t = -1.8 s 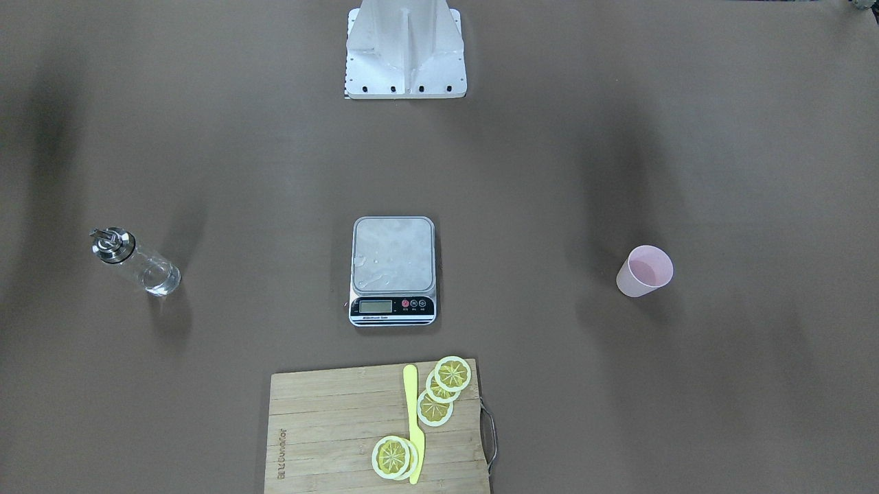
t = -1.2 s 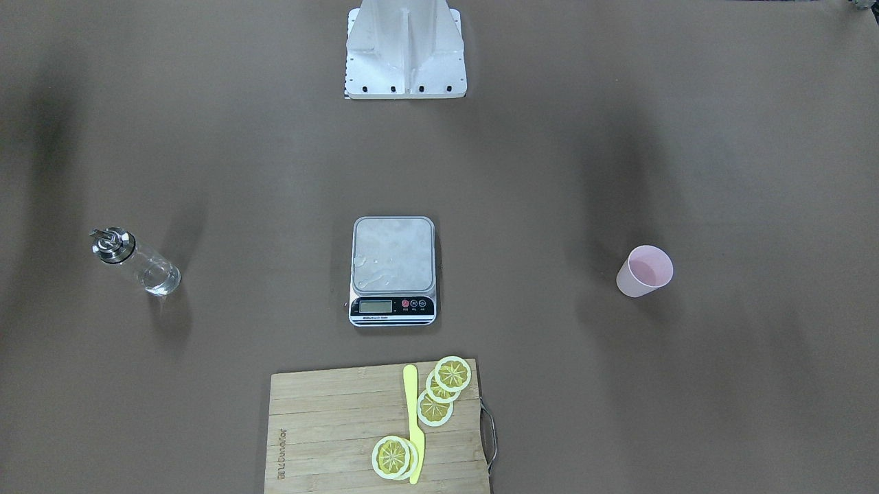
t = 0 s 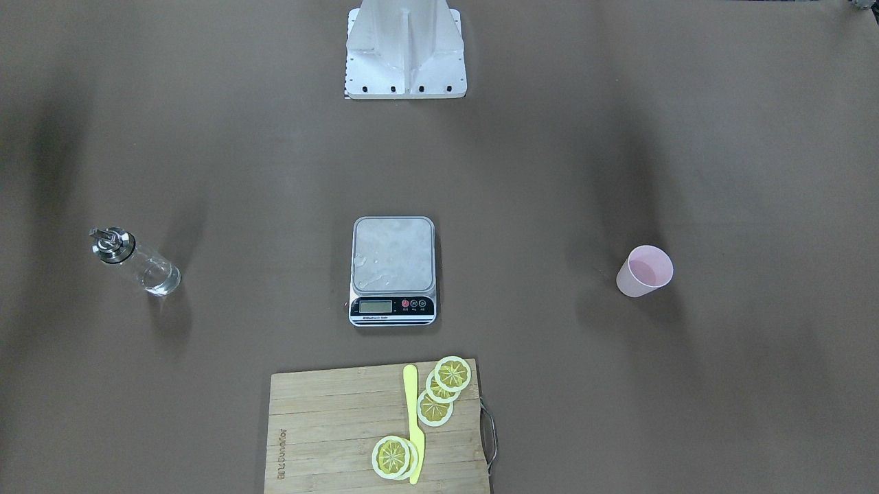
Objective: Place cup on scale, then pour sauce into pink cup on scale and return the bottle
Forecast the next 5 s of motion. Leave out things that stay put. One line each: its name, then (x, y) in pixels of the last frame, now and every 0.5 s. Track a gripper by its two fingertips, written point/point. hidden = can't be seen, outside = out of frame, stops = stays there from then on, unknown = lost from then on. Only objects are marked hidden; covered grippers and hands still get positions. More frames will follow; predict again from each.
pink plastic cup: (644, 270) (644, 270) (644, 270) (644, 270) (644, 270) (643, 270) (621, 264) (598, 258) (573, 252) (446, 227) (420, 231)
right gripper: outside outside (814, 247)/(876, 273) (781, 253)/(837, 275) (719, 263)/(763, 278) (658, 273)/(691, 281) (639, 267)/(662, 273) (619, 261)/(633, 265) (596, 254)/(601, 257) (466, 229)/(472, 232) (439, 233)/(446, 235)

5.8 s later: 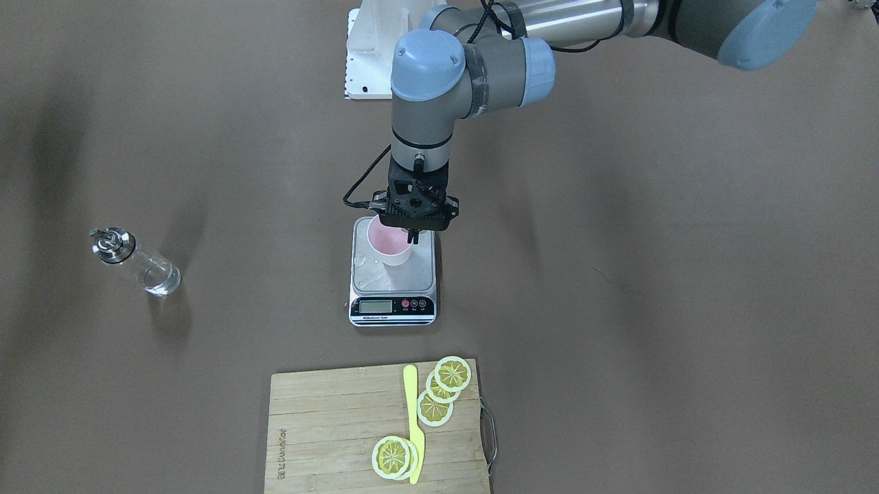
right gripper: (409, 242)/(416, 243) (406, 247)/(413, 248) (402, 251)/(412, 252) (380, 244)/(427, 252) (430, 241)/(494, 255) (615, 256)/(692, 276) (771, 269)/(857, 294) outside outside outside outside

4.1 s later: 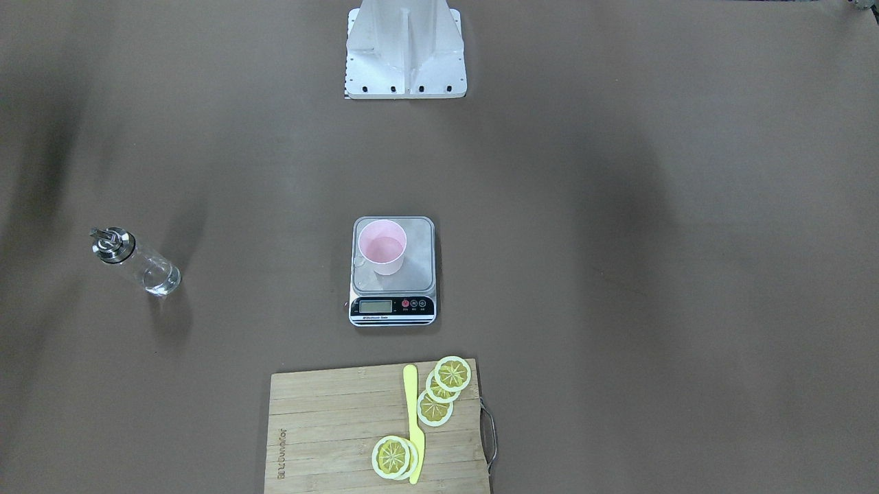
left gripper: outside outside (104, 228)/(59, 274) (116, 232)/(72, 278) (137, 239)/(96, 286) (153, 246)/(114, 293) (157, 252)/(118, 299) (161, 256)/(123, 303) (164, 258)/(129, 302) (164, 260)/(132, 302) (156, 263)/(125, 303)

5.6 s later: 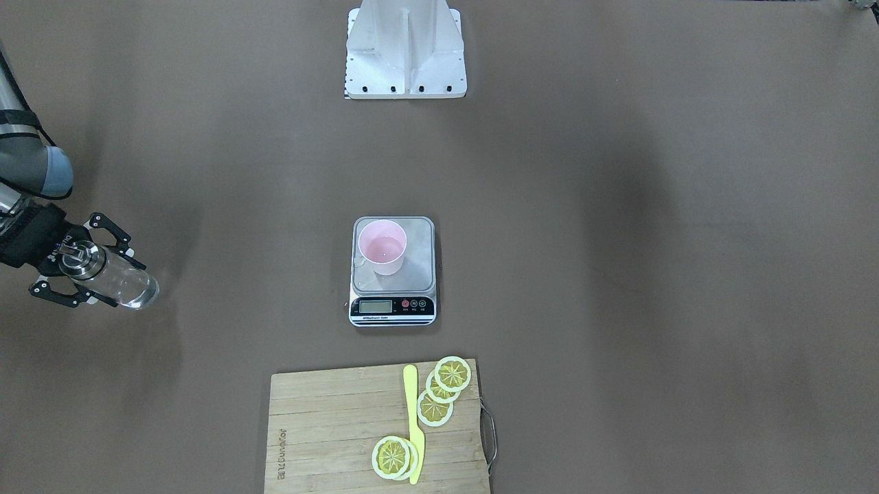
clear glass bottle with metal spout: (110, 274) (107, 273) (127, 264) (162, 249) (197, 234) (224, 225) (242, 218) (255, 210) (265, 211) (275, 213) (284, 215)
left gripper: (146, 268)/(115, 305) (145, 266)/(112, 305) (159, 256)/(127, 294) (181, 242)/(151, 277) (204, 228)/(176, 260) (219, 218)/(196, 249) (229, 209)/(211, 239) (239, 200)/(222, 229) (247, 201)/(232, 228) (254, 203)/(242, 229) (261, 205)/(251, 229)

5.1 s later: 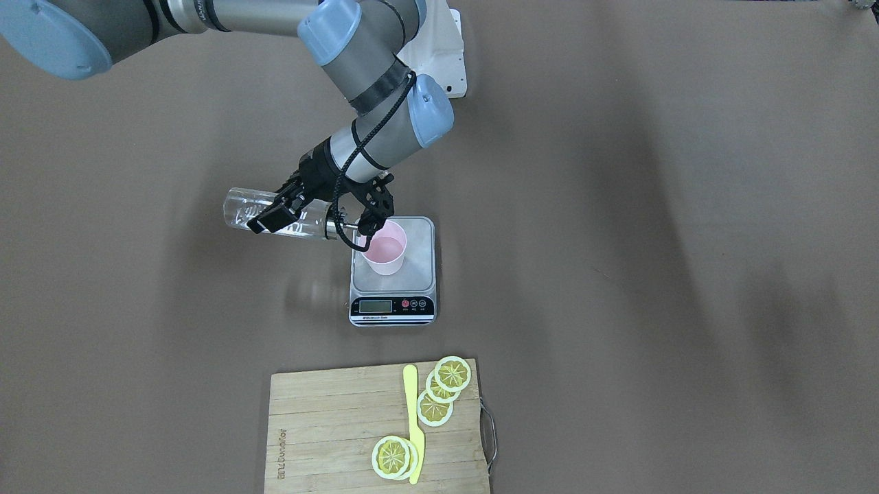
clear glass bottle with metal spout: (286, 215) (281, 205) (277, 195) (274, 189) (277, 191) (281, 193) (281, 204) (265, 216) (243, 228) (220, 239) (199, 240)
left gripper: (262, 206)/(253, 229) (256, 195)/(246, 218) (249, 184)/(240, 207) (245, 177)/(236, 200) (249, 180)/(240, 203) (253, 183)/(244, 206) (255, 194)/(244, 219) (244, 205)/(231, 233) (227, 217)/(211, 248) (218, 232)/(193, 264) (208, 235)/(179, 268)

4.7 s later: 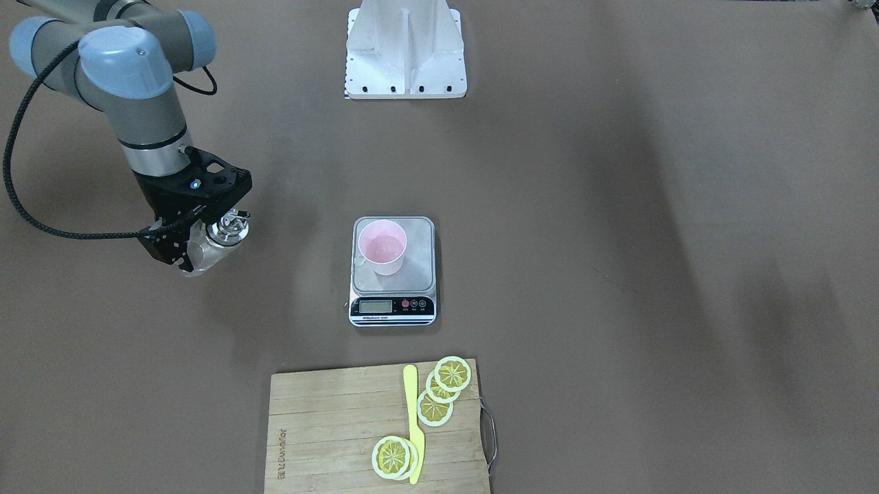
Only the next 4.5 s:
clear glass bottle with metal spout: (213, 243) (192, 238) (172, 233) (152, 228) (160, 237) (170, 246) (178, 252) (182, 253) stops
left gripper: (216, 237)/(187, 270) (204, 233)/(175, 267) (192, 229)/(163, 264) (180, 225)/(151, 261) (189, 233)/(161, 269) (199, 242)/(172, 277) (205, 246)/(180, 281) stops

